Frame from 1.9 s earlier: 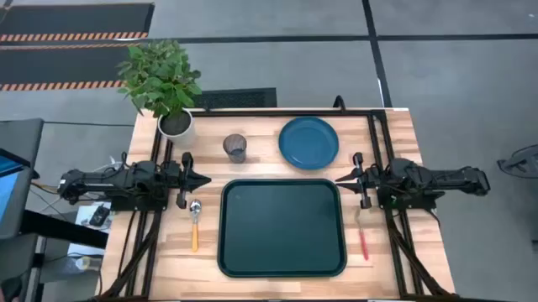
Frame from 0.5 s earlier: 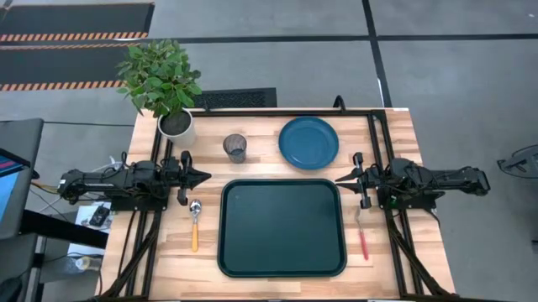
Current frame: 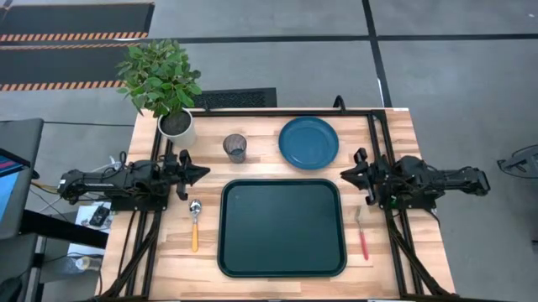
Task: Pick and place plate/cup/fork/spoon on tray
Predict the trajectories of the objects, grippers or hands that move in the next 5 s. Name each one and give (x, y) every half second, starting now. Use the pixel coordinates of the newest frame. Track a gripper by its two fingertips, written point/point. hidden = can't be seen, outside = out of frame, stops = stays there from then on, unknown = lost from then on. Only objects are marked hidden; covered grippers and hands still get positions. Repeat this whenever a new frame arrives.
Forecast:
blue plate: (308, 143) (308, 143) (308, 143) (308, 143) (308, 143) (308, 143) (309, 143) (306, 142) (296, 161) (282, 194) (268, 227)
robot's left gripper: (210, 170)/(210, 170) (210, 166)/(210, 166) (201, 149)/(201, 150) (196, 140)/(196, 146) (208, 136)/(214, 142) stops
robot's right gripper: (341, 176)/(340, 172) (352, 147)/(353, 144) (352, 137)/(357, 131) (342, 145)/(349, 136) (344, 136)/(357, 135) (335, 145)/(348, 144) (331, 150)/(341, 150) (332, 140)/(332, 140) (321, 152)/(321, 152) (302, 197)/(302, 197) (286, 210)/(286, 209)

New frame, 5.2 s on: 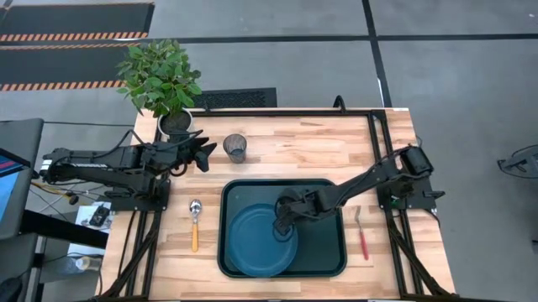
grey translucent cup: (235, 148) (235, 148) (235, 148) (235, 148) (235, 148) (236, 149) (241, 152) (242, 164) (241, 183) (240, 187) (238, 189)
robot's right gripper: (280, 213)/(281, 213) (277, 211)/(279, 209) (272, 210)/(278, 203) (254, 160)/(260, 155) (246, 143)/(253, 139) (243, 141)/(252, 136) (247, 144)/(251, 141) (246, 146)/(247, 146) (243, 171)/(243, 170) (242, 178)/(243, 177) (242, 181)/(243, 180)

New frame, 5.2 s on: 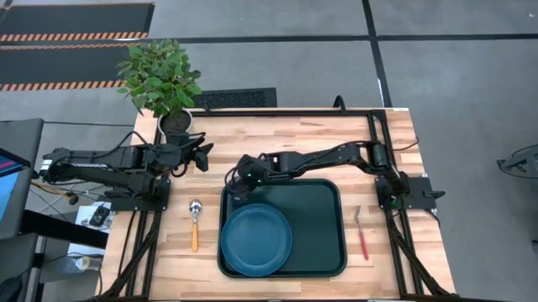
spoon with orange handle: (195, 226) (195, 226) (195, 226) (195, 226) (195, 226) (195, 226) hidden hidden (196, 222) (208, 208) (225, 215)
robot's left gripper: (205, 139)/(213, 144) (205, 139)/(213, 144) (205, 143)/(213, 148) (205, 172)/(212, 175) (202, 200)/(210, 203) (197, 216)/(206, 220) (192, 219)/(201, 222) (196, 219)/(197, 219) (201, 214)/(201, 214) (213, 204)/(213, 204) (232, 213)/(232, 213)
robot's right gripper: (241, 179)/(242, 178) (240, 179)/(242, 176) (236, 172)/(241, 165) (249, 169)/(254, 160) (278, 175)/(283, 164) (290, 178)/(296, 168) (290, 177)/(296, 167) (290, 177)/(295, 168) (293, 174)/(297, 166) (301, 172)/(304, 163) (289, 206)/(287, 192)

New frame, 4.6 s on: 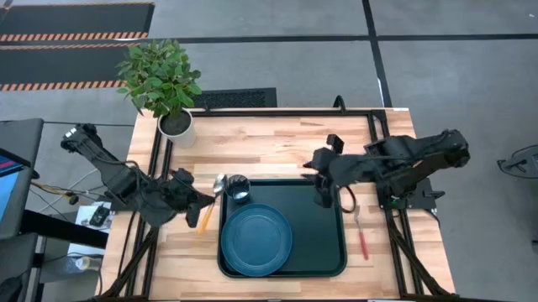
spoon with orange handle: (212, 204) (228, 218) (223, 235) (224, 240) (223, 240) (223, 239) (224, 237) (224, 237) (228, 239) (271, 206) (303, 219)
robot's left gripper: (216, 199)/(216, 199) (230, 218)/(230, 218) (226, 234)/(226, 234) (228, 239)/(228, 239) (227, 239)/(227, 239) (228, 237)/(228, 237) (229, 236)/(229, 236) (229, 235)/(229, 235) (234, 231)/(234, 231) (242, 211)/(240, 216) (234, 200)/(235, 206)
robot's right gripper: (300, 176)/(303, 167) (283, 209)/(280, 194) (268, 219)/(263, 205) (260, 223)/(254, 210) (256, 226)/(251, 213) (252, 226)/(246, 214) (247, 219)/(243, 211) (248, 221)/(245, 216) (247, 217)/(247, 216) (288, 186)/(288, 186) (314, 199)/(314, 198)

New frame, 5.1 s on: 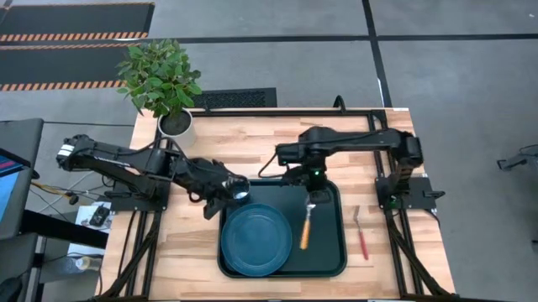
spoon with orange handle: (308, 221) (320, 228) (325, 232) (324, 234) (321, 233) stops
robot's left gripper: (233, 199)/(234, 205) (230, 194)/(231, 201) (231, 190)/(233, 197) (231, 189)/(233, 196) (231, 188)/(233, 195) (231, 188)/(233, 195) (231, 188)/(233, 195) (231, 188)/(233, 195) (232, 187)/(234, 194) stops
robot's right gripper: (317, 199)/(317, 199) (328, 207)/(328, 206) (325, 207)/(325, 207) (329, 209)/(329, 209) (324, 208)/(324, 207) (323, 206)/(322, 205) (322, 205)/(321, 201) (321, 207)/(320, 201) (327, 197)/(330, 191) (354, 217)/(362, 213) (358, 230)/(366, 227)

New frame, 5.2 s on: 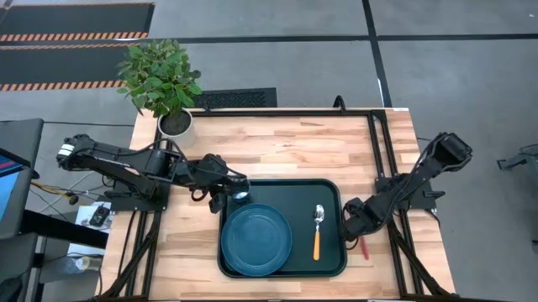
fork with red handle: (361, 232) hidden hidden (295, 159) (293, 151) (292, 150) (292, 148) (293, 146) stops
robot's left gripper: (235, 184)/(237, 191) (242, 181)/(244, 187) (253, 171)/(255, 175) (258, 165)/(260, 166) (259, 159)/(261, 159) (261, 159)/(264, 157) (266, 153)/(269, 152) (269, 156)/(272, 154) (270, 154)/(271, 153) (270, 153)/(270, 153) (270, 149)/(270, 149)
robot's right gripper: (356, 233)/(362, 230) (365, 213)/(365, 212) (320, 175)/(321, 175) (292, 159)/(292, 158) (289, 150)/(289, 150) (289, 148)/(289, 147) (289, 147)/(289, 146) (289, 145)/(289, 145) (289, 145)/(289, 145) (289, 145)/(288, 145) (287, 151)/(288, 145)

